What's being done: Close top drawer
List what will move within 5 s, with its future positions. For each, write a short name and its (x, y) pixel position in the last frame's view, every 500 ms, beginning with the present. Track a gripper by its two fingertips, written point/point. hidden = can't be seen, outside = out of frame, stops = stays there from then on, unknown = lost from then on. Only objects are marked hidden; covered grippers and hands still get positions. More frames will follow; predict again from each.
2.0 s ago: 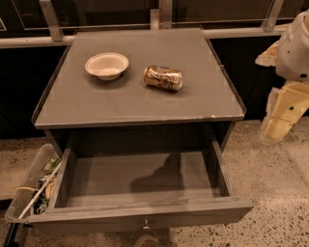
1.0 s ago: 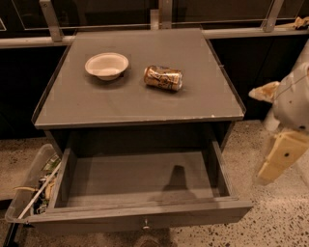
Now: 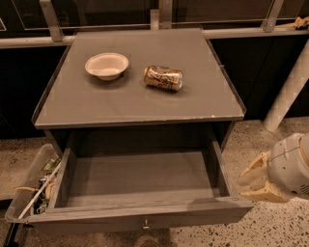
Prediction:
gray top drawer: (141, 179) (141, 179) (141, 179) (141, 179) (141, 179) (141, 178) (141, 175) (141, 173) (141, 171) (141, 168) (141, 162)
robot gripper with yellow fingers: (238, 180)/(240, 194) (228, 192)/(229, 201) (212, 204)/(213, 212) (194, 217)/(195, 225) (177, 230)/(177, 238) (185, 224)/(185, 232) (194, 218)/(194, 225) (199, 205)/(199, 211) (199, 205)/(199, 211) (203, 196)/(199, 216) (214, 171)/(201, 231)

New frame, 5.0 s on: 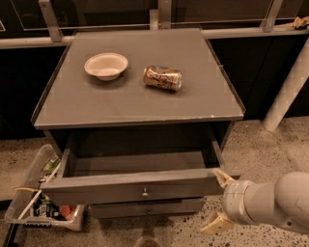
robot gripper with yellow fingers: (214, 171)/(201, 231) (206, 166)/(199, 188) (203, 159)/(201, 167) (202, 158)/(201, 164) (202, 171)/(201, 177) (201, 173)/(200, 178) (201, 173)/(200, 179) (193, 173)/(192, 178) (191, 174)/(190, 179) (188, 176)/(187, 181) (184, 180)/(183, 185)

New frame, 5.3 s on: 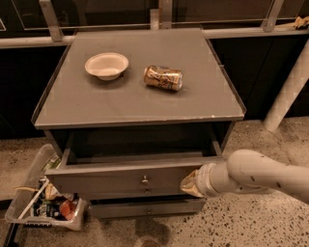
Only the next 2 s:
gray top drawer: (141, 155) (141, 155) (141, 152) (141, 149) (141, 145)
robot gripper with yellow fingers: (182, 182)/(181, 188) (182, 179)/(181, 185) (184, 169)/(181, 185) (187, 155)/(181, 187) (190, 141)/(181, 190)

